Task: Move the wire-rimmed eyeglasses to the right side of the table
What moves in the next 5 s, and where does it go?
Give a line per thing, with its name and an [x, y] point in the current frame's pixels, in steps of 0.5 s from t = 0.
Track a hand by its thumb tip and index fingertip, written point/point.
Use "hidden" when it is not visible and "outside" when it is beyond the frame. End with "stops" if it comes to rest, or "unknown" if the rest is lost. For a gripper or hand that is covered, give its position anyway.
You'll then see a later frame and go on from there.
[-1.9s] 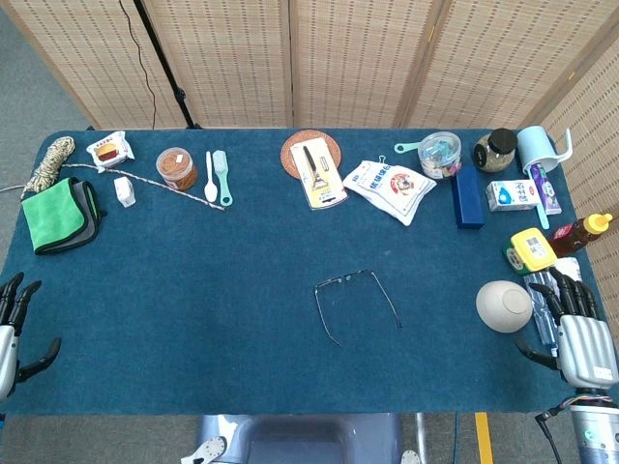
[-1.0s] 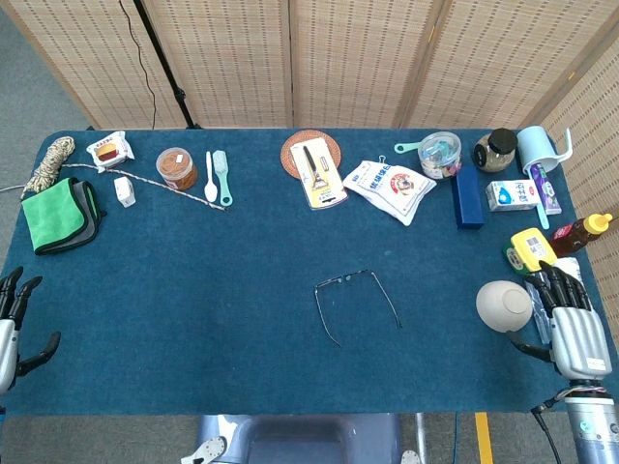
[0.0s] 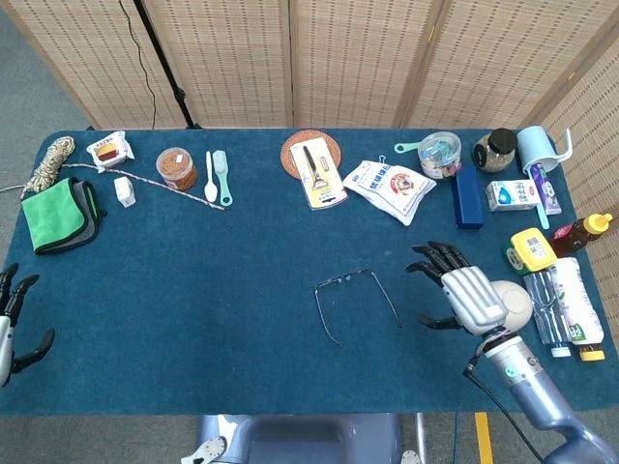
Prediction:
wire-rimmed eyeglasses: [354, 298] [354, 298] [354, 298] [354, 297] [354, 295] [354, 294] [354, 294] [354, 294] [360, 296] [371, 302] [373, 311]
left robot hand: [52, 330]/[39, 276] [42, 333]/[26, 278] [40, 334]/[24, 280] [41, 335]/[26, 281] [42, 335]/[27, 281] [45, 334]/[29, 280] [38, 337]/[22, 283] [30, 338]/[13, 285] stops
right robot hand: [419, 317]/[406, 270] [379, 317]/[363, 276] [377, 319]/[364, 286] [380, 315]/[368, 281] [383, 302]/[368, 263] [382, 299]/[364, 256] [366, 307]/[344, 266] [354, 313]/[331, 275] [366, 312]/[344, 278] [379, 316]/[358, 283] [374, 326]/[350, 292]

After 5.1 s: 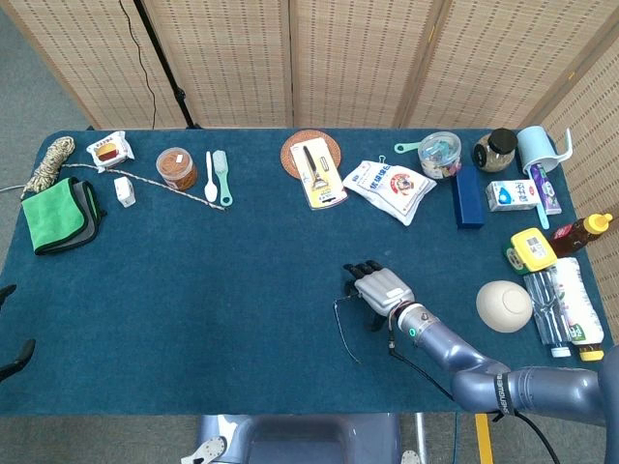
wire-rimmed eyeglasses: [372, 313] [390, 317] [400, 324] [410, 330] [409, 330] [409, 330] [409, 330] [409, 330] [411, 327] [415, 323] [421, 320]
left robot hand: [33, 339]/[15, 285] [40, 339]/[23, 285] [41, 340]/[25, 286] [43, 339]/[28, 285] [45, 334]/[31, 280] [45, 328]/[31, 274] [44, 326]/[30, 272] [40, 326]/[24, 272] [40, 327]/[23, 272] [45, 326]/[31, 271] [48, 323]/[33, 269]
right robot hand: [372, 329]/[347, 294] [392, 333]/[368, 301] [393, 342]/[368, 308] [400, 354]/[376, 321] [388, 352]/[362, 305] [382, 354]/[358, 298] [381, 355]/[361, 297] [375, 360]/[356, 300] [383, 358]/[366, 298] [391, 359]/[374, 300] [397, 355]/[385, 303]

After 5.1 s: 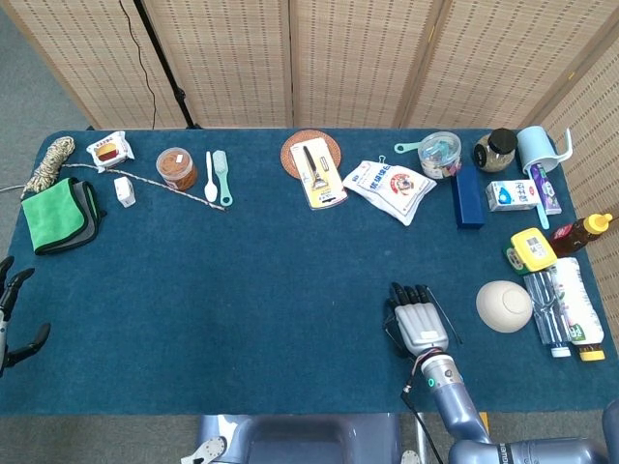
wire-rimmed eyeglasses: [422, 319] [428, 315] [435, 310] [438, 306] [440, 306] [446, 306] [449, 308] [445, 316] [440, 318] [437, 318] [434, 315]
left robot hand: [48, 323]/[34, 269] [50, 322]/[36, 268] [47, 323]/[33, 268] [47, 324]/[31, 269] [47, 323]/[31, 268] [48, 322]/[33, 267] [48, 322]/[32, 267] [44, 324]/[28, 269] [41, 325]/[25, 270] [38, 327]/[21, 272] [29, 330]/[11, 275]
right robot hand: [399, 354]/[387, 304] [406, 351]/[397, 304] [410, 344]/[401, 300] [413, 341]/[404, 296] [415, 340]/[406, 295] [423, 337]/[416, 292] [427, 334]/[421, 291] [421, 328]/[415, 289] [418, 325]/[409, 285] [417, 322]/[407, 279] [409, 312]/[401, 271]

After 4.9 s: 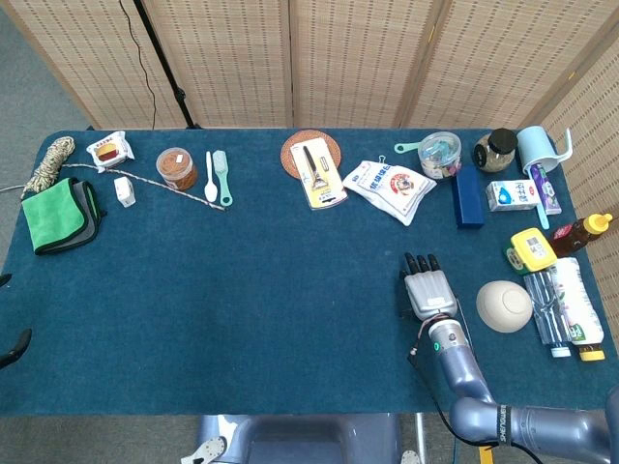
wire-rimmed eyeglasses: [435, 317] [427, 306] [427, 306] [429, 308] [429, 308] [429, 308] [427, 308] [423, 306] [421, 305] [417, 304] [414, 304]
left robot hand: [30, 330]/[12, 275] [25, 331]/[7, 276] [34, 329]/[15, 275] [38, 326]/[21, 271] [43, 322]/[26, 267] [42, 324]/[26, 268] [36, 325]/[18, 270] [32, 326]/[15, 272] [30, 328]/[12, 273] [26, 330]/[8, 276] [24, 332]/[5, 276]
right robot hand: [410, 316]/[401, 275] [403, 297]/[398, 257] [407, 303]/[399, 263] [434, 324]/[421, 275] [452, 326]/[439, 276] [458, 331]/[445, 283] [453, 330]/[439, 285] [445, 324]/[432, 283] [440, 320]/[428, 279] [434, 310]/[425, 265] [430, 308]/[423, 265]

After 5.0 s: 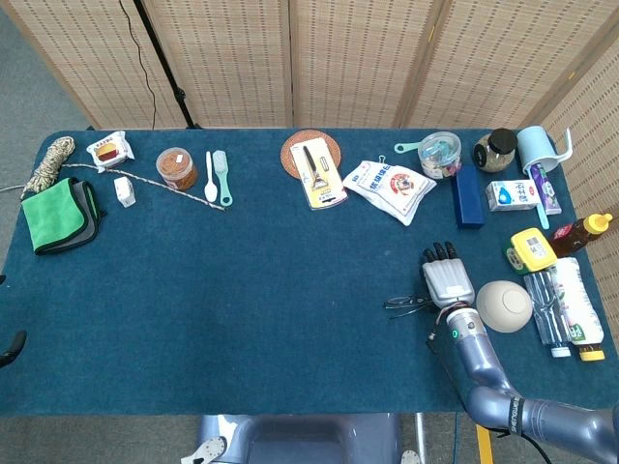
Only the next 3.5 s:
wire-rimmed eyeglasses: [414, 304] [412, 303] [412, 303] [411, 303] [413, 305] [419, 312] stops
left robot hand: [24, 332]/[5, 276] [27, 331]/[8, 276] [26, 332]/[8, 278] [20, 335]/[1, 280] [21, 335]/[2, 280] [26, 334]/[7, 280] [25, 336]/[7, 281] [23, 344]/[5, 289]
right robot hand: [430, 308]/[423, 265] [431, 303]/[426, 269] [422, 302]/[417, 275] [404, 301]/[399, 275] [405, 306]/[400, 280] [414, 310]/[409, 284] [427, 309]/[420, 269] [463, 316]/[464, 258]

